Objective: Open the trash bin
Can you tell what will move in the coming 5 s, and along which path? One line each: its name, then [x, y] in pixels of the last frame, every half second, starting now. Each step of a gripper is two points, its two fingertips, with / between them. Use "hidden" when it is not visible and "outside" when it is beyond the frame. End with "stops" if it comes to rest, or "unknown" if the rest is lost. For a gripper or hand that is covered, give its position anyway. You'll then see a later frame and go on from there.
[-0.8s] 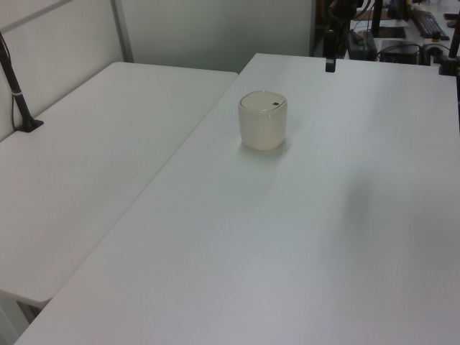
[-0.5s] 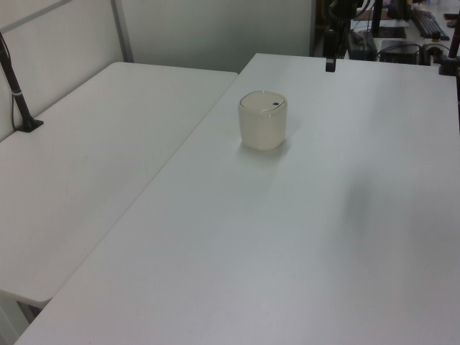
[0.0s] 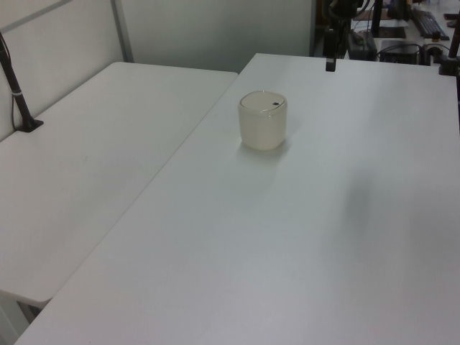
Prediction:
gripper: [340, 56]/[331, 71] [338, 60]/[332, 72] [332, 68]/[331, 68] [305, 73]/[305, 73] [285, 83]/[285, 83] [279, 94]/[279, 94] [275, 99]/[275, 100] [275, 101]/[275, 101] [275, 101]/[274, 101] [276, 96]/[276, 96] [303, 77]/[303, 77]

